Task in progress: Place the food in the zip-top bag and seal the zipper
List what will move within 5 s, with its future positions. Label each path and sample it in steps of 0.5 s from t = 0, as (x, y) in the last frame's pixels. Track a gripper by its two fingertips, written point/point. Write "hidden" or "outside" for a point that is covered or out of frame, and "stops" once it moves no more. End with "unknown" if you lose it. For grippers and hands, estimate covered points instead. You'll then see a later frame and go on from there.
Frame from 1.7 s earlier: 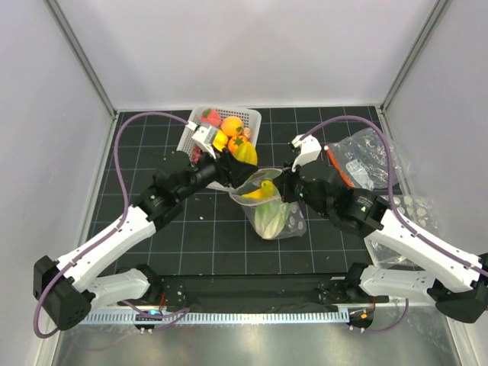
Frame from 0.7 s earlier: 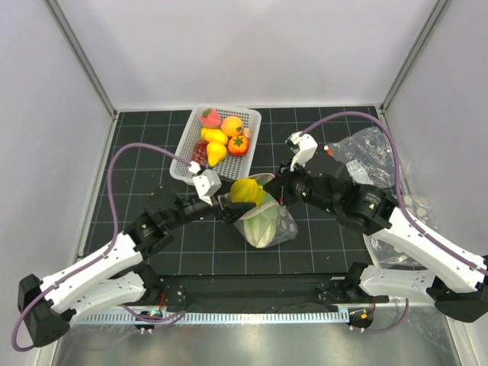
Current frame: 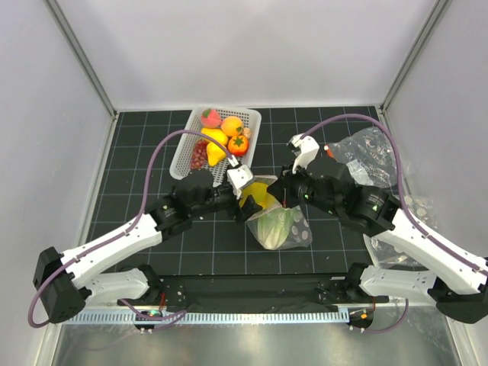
clear zip-top bag with pink zipper: (276, 214) (263, 213) (246, 215) (248, 219) (259, 208) (292, 193) (304, 193) (295, 199) stops
yellow-green starfruit: (255, 196) (247, 194) (230, 201) (235, 205) (247, 199) hidden (294, 191) stops
yellow banana: (266, 200) (262, 200) (252, 205) (251, 208) (263, 204) (294, 196) (304, 197) (295, 199) stops
green-white cabbage: (274, 227) (261, 227) (246, 232) (247, 234) (257, 228) (305, 208) (320, 209) (303, 219) stops
robot's left gripper: (251, 187)/(262, 207) (248, 185)/(262, 211) (226, 184)/(246, 207) (244, 186)/(259, 208) (212, 175)/(228, 190) (187, 169)/(212, 164) (194, 169)/(223, 167) (213, 142)/(240, 141) (224, 146)/(247, 137) (229, 159)/(246, 144) (228, 143)/(237, 132)
robot's right gripper: (269, 188)/(270, 188) (274, 188)/(275, 188) (267, 191)/(267, 191) (264, 194)/(264, 194) (270, 188)/(270, 188) (316, 169)/(316, 169) (301, 179)/(301, 179) stops

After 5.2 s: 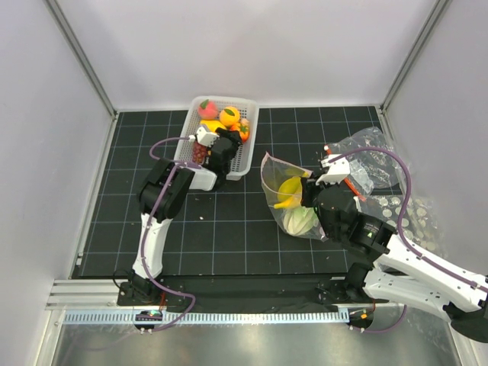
orange-red tomato: (239, 132) (239, 132) (239, 130) (239, 135) (239, 139) (239, 139) (239, 139) (236, 146) (233, 153) (231, 153) (241, 162)
white perforated basket: (217, 137) (217, 137) (218, 135) (218, 136) (219, 137) (219, 137) (219, 138) (217, 141) (214, 149) stops
pink peach: (207, 110) (208, 109) (209, 108) (210, 108) (211, 109) (211, 109) (211, 110) (211, 113) (212, 120) stops
orange with green leaf: (230, 116) (231, 116) (230, 114) (232, 116) (235, 118) (235, 118) hidden (233, 123) (230, 131) stops
yellow mango: (213, 127) (213, 127) (213, 125) (215, 126) (216, 127) (215, 127) (215, 128) (214, 131) (211, 138) stops
yellow pear: hidden hidden (216, 143) hidden hidden (216, 143) hidden hidden (210, 159) hidden (210, 159)
small tan onion: (244, 123) (244, 123) (245, 120) (246, 123) (248, 125) (248, 125) (248, 126) (247, 129) (245, 136) stops
robot's left gripper: (230, 138)/(236, 131) (231, 140)/(243, 129) (236, 136)/(240, 132) (228, 140)/(231, 138) (227, 135)/(246, 126) (230, 139)/(249, 128) (229, 139)/(248, 131) (226, 144)/(244, 139) (224, 151)/(243, 148) (221, 148)/(243, 146) (229, 157)/(249, 160)
robot's right gripper: (303, 178)/(304, 178) (303, 178)/(303, 178) (303, 178)/(303, 178) (303, 178)/(303, 178) (303, 178)/(303, 178) (303, 178)/(303, 178) (302, 179)/(303, 179) (301, 179)/(301, 179) (300, 179)/(301, 179) (299, 179)/(299, 179) (293, 181)/(294, 181)

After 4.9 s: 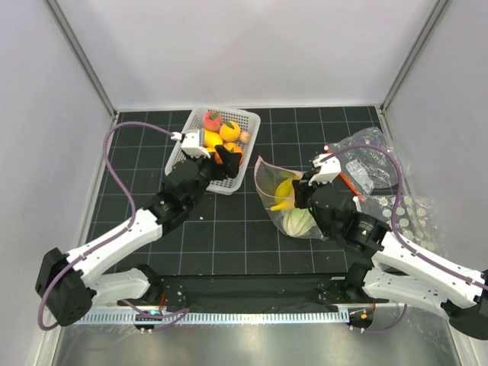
clear zip-top bag with pink zipper: (290, 201) (290, 205) (292, 208) (290, 210) (283, 210) (269, 207) (255, 200) (255, 197) stops
yellow-green starfruit: (287, 192) (282, 195) (281, 201) (277, 201) (272, 201) (263, 197) (246, 194) (247, 194) (248, 194) (250, 194) (249, 198)
orange-red tomato: (231, 155) (268, 182) (279, 193) (272, 204) (263, 209) (251, 201) (236, 198) (238, 197) (239, 197) (242, 197) (243, 197)
yellow banana: (290, 201) (287, 203) (287, 207) (286, 207) (282, 207) (266, 206) (254, 194) (255, 193) (256, 192) stops
green-white cabbage: (299, 220) (297, 221) (296, 223) (295, 223) (289, 224) (276, 222) (263, 213) stops
robot's left gripper: (218, 153)/(239, 153) (261, 177)/(278, 188) (275, 182)/(293, 198) (254, 179)/(279, 197) (234, 172)/(260, 181) (230, 167)/(230, 167) (215, 166)/(215, 166) (217, 166)/(217, 166) (218, 167)/(218, 167) (218, 167)/(218, 167) (219, 163)/(219, 163)
robot's right gripper: (294, 181)/(295, 181) (291, 183)/(291, 183) (293, 187)/(293, 187) (293, 187)/(294, 187) (289, 189)/(289, 189) (261, 205)/(274, 196) (253, 218)/(264, 202) (257, 205)/(269, 190) (263, 195)/(275, 184) (267, 192)/(268, 191) (286, 191)/(287, 191)

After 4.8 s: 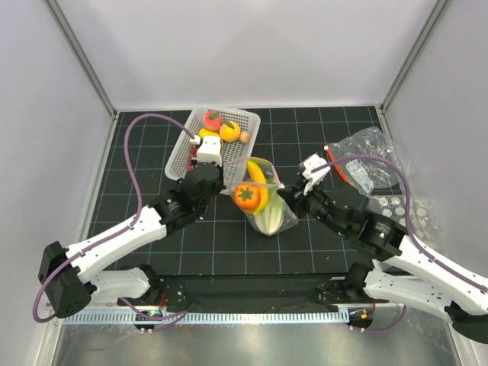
clear zip-top bag with pink zipper: (261, 196) (251, 201) (246, 204) (247, 203) (248, 207) (238, 218) (229, 222) (227, 220) (227, 220) (233, 228) (246, 246)
yellow-green starfruit: (253, 196) (241, 203) (236, 206) (236, 208) (236, 211) (224, 219) (216, 224) (217, 223) (217, 223) hidden (232, 245)
orange-red tomato: (247, 196) (236, 201) (231, 203) (232, 202) (232, 203) (217, 216) (207, 224) (209, 222) (209, 221) (214, 225) (223, 234)
yellow banana: (260, 187) (249, 193) (244, 195) (244, 195) (244, 200) (231, 214) (221, 218) (222, 216) (222, 215) (228, 223) (239, 240)
green-white cabbage: (270, 211) (257, 216) (251, 219) (253, 218) (256, 219) (251, 222) (248, 223) (250, 221) (250, 221) (252, 233) (255, 255)
robot's left gripper: (218, 165)/(218, 165) (209, 165)/(209, 165) (206, 165)/(206, 165) (207, 166)/(208, 166) (208, 166)/(210, 166) (196, 166)/(221, 169) (200, 171)/(222, 174) (156, 179)/(178, 173) (156, 180)/(178, 174) (188, 179)/(208, 186) (236, 198)/(243, 212)
robot's right gripper: (280, 188)/(282, 187) (274, 205)/(290, 191) (263, 211)/(274, 197) (261, 204)/(261, 204) (285, 197)/(285, 197) (275, 208)/(280, 203) (245, 235)/(253, 216) (217, 257)/(223, 225) (195, 228)/(197, 221) (223, 212)/(223, 212) (235, 223)/(235, 223)

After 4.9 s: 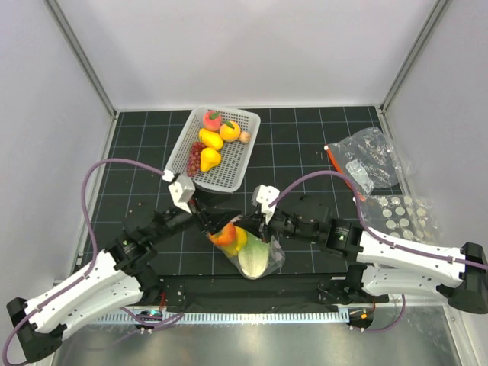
clear zip-top bag with pink zipper: (246, 246) (247, 250) (248, 255) (248, 255) (248, 254) (253, 248) (272, 235) (299, 224) (267, 196) (248, 193) (242, 197)
yellow-green starfruit: (232, 244) (235, 251) (239, 258) (239, 259) (237, 257) (243, 254) (262, 245) (286, 236) (255, 212) (242, 209) (240, 213)
orange-red tomato: (223, 233) (227, 239) (231, 245) (233, 245) (232, 243) (240, 238) (267, 227) (299, 214) (268, 188) (248, 184) (241, 187)
yellow banana: (239, 239) (241, 244) (242, 249) (241, 249) (240, 248) (245, 242) (261, 231) (284, 222) (253, 198) (236, 198) (231, 204)
green-white cabbage: (255, 255) (259, 258) (263, 262) (264, 262) (263, 260) (270, 254) (291, 243) (314, 238) (282, 213) (269, 204) (267, 204)
robot's left gripper: (233, 195)/(240, 209) (243, 208)/(246, 224) (248, 212)/(250, 227) (253, 215)/(254, 228) (256, 223)/(256, 227) (257, 222)/(257, 223) (259, 218)/(259, 219) (257, 211)/(257, 212) (225, 184)/(225, 184) (193, 177)/(215, 179) (183, 174)/(211, 172)
robot's right gripper: (234, 222)/(234, 221) (243, 227)/(243, 227) (247, 229)/(247, 228) (251, 227)/(251, 227) (251, 225)/(251, 225) (255, 219)/(255, 219) (313, 190)/(313, 190) (341, 185)/(341, 185) (301, 159)/(301, 159) (259, 143)/(283, 140) (298, 144)/(321, 158)

